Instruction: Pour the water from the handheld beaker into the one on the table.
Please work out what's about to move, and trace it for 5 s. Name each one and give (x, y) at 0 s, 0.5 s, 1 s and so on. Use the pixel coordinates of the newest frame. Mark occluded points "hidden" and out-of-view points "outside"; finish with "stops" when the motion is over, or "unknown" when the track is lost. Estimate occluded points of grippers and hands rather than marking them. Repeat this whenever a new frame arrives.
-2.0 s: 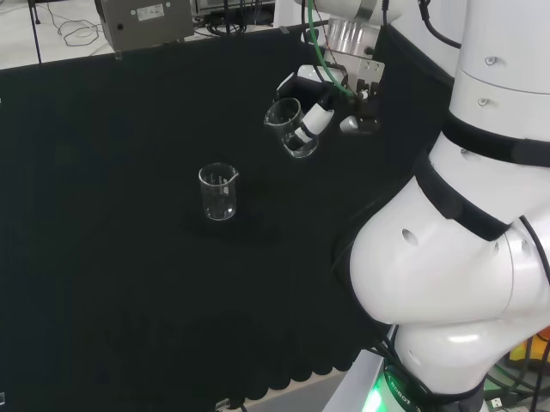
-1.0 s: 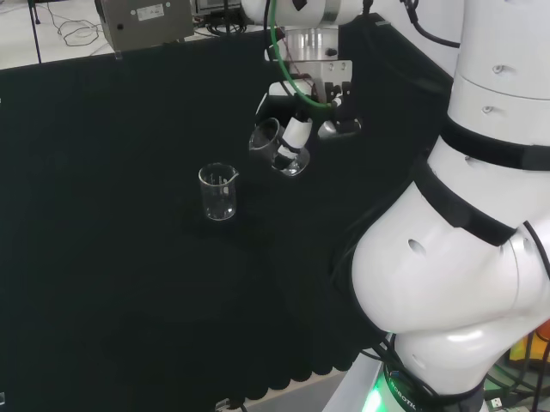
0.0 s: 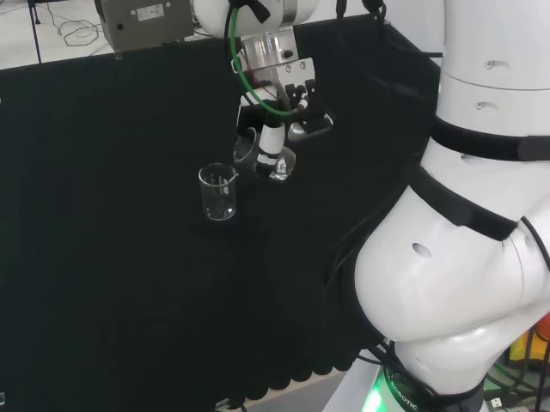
clear glass beaker: (264, 155) (259, 155) (255, 153) (252, 153) (252, 152) (251, 151) (249, 151) (248, 153) (247, 154) stops
robot's hand: (253, 163) (247, 163) (244, 162) (241, 162) (242, 162) (242, 159) (240, 160) (238, 162) (239, 164) (236, 164) (234, 164)

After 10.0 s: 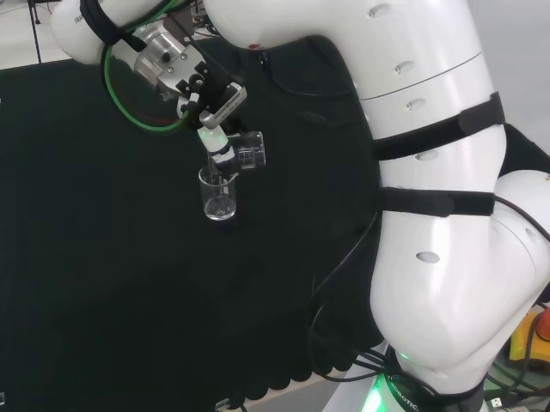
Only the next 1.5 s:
clear glass beaker: (235, 153) (237, 152) (239, 150) (241, 143)

